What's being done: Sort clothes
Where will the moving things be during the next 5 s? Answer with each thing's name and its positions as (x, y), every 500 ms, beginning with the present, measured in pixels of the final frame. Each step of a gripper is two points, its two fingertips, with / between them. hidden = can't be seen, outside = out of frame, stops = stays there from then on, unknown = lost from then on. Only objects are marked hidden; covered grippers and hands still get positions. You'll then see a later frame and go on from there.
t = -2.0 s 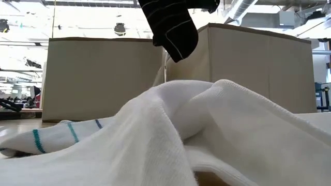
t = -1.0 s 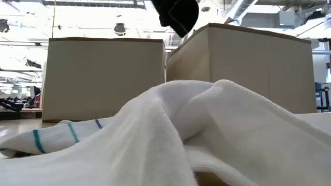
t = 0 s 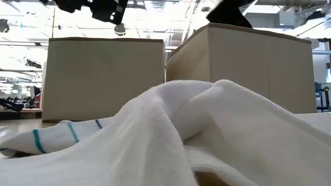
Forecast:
plain white sock: (145, 139) (145, 139) (145, 139) (145, 139) (145, 139) (145, 139) (150, 135) (174, 114) (170, 90) (168, 68) (182, 48)
left gripper: (119, 24)/(72, 12) (126, 36)/(75, 23) (120, 57)/(88, 49) (103, 54)/(72, 45) (87, 51)/(55, 41) (85, 48)/(55, 36) (88, 44)/(58, 31) (92, 40)/(63, 25) (110, 19)/(94, 11) (132, 18)/(131, 9) (150, 37)/(159, 20)
right gripper: (228, 1)/(233, 3) (254, 35)/(260, 37) (256, 62)/(266, 64) outside outside outside (225, 67)/(253, 62) (235, 25)/(247, 27) outside outside outside

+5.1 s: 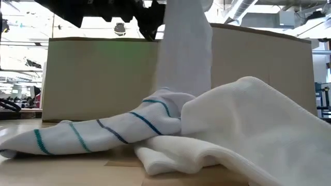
plain white sock: (185, 44) (174, 28) (163, 12) (139, 12) (129, 20) hidden hidden hidden hidden hidden hidden
white sock with teal stripes: (110, 129) (110, 129) (110, 129) (110, 129) (110, 129) (110, 129) (110, 129) (109, 129) (111, 122) (149, 82) (194, 31)
left gripper: (153, 40)/(164, 22) outside outside outside outside (120, 53)/(108, 55) (121, 53)/(107, 54) (126, 32)/(106, 32) (126, 11)/(102, 12) outside (117, 10)/(111, 6)
right gripper: outside outside outside outside (214, 5)/(218, 9) (212, 9)/(216, 14) (196, 51)/(203, 57) (178, 91)/(186, 97) (173, 78)/(182, 84) outside outside

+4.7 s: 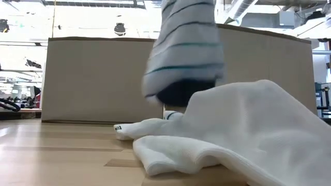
white sock with teal stripes: (185, 51) (200, 18) hidden hidden hidden hidden (211, 24) (185, 6) (169, 0) (162, 0) (154, 0)
left gripper: outside (117, 10)/(111, 6) (156, 18)/(134, 29) (164, 19)/(140, 34) (162, 22)/(138, 36) (163, 20)/(139, 34) (163, 14)/(142, 28) (154, 2)/(148, 13) (157, 2)/(147, 15) outside outside
right gripper: outside outside outside (214, 44)/(218, 48) (227, 98)/(242, 103) (227, 58)/(239, 62) (223, 5)/(230, 8) outside outside outside outside

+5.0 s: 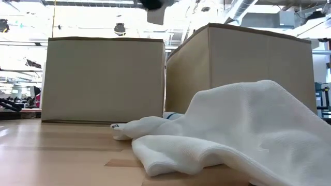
white sock with teal stripes: (194, 121) (194, 121) (194, 121) (194, 121) (194, 121) (194, 121) (195, 114) (200, 78) (205, 42) (206, 10) (200, 6)
white sock with black logo: (242, 134) (242, 134) (242, 134) (242, 134) (242, 134) (242, 134) (241, 135) (237, 138) (233, 140) (230, 143) (230, 143)
left gripper: outside outside outside (118, 67)/(110, 68) (119, 70)/(105, 72) (122, 46)/(109, 47) (128, 19)/(110, 22) (140, 13)/(126, 17) (151, 7)/(143, 13) (164, 2)/(160, 11) (172, 3)/(167, 14)
right gripper: outside outside outside (199, 46)/(204, 52) (205, 73)/(211, 78) (207, 101)/(216, 105) (222, 113)/(233, 116) outside outside outside outside

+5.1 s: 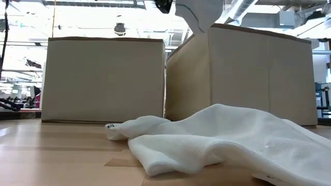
white sock with teal stripes: (200, 5) (192, 5) hidden hidden hidden hidden hidden hidden hidden hidden hidden
white sock with black logo: (230, 143) (230, 143) (230, 143) (230, 143) (230, 143) (230, 143) (228, 144) (220, 98) (186, 55) (174, 45) (172, 34)
left gripper: (173, 3)/(168, 14) (166, 0)/(162, 5) (145, 26)/(137, 29) (123, 52)/(112, 53) (127, 36)/(103, 32) (130, 8)/(109, 18) (129, 3)/(110, 14) (129, 1)/(110, 12) (120, 0)/(112, 5) outside outside
right gripper: outside outside outside outside outside (243, 34)/(263, 51) (234, 115)/(259, 125) (241, 44)/(252, 50) outside outside outside

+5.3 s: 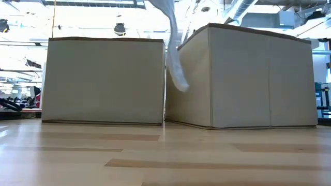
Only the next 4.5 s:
white sock with black logo: (171, 23) (168, 18) (164, 13) (153, 17) (153, 8) (137, 23) (124, 37) hidden hidden hidden
left gripper: outside outside outside outside outside outside (125, 35)/(116, 37) (128, 66)/(117, 67) (126, 64)/(111, 65) (117, 28)/(100, 28)

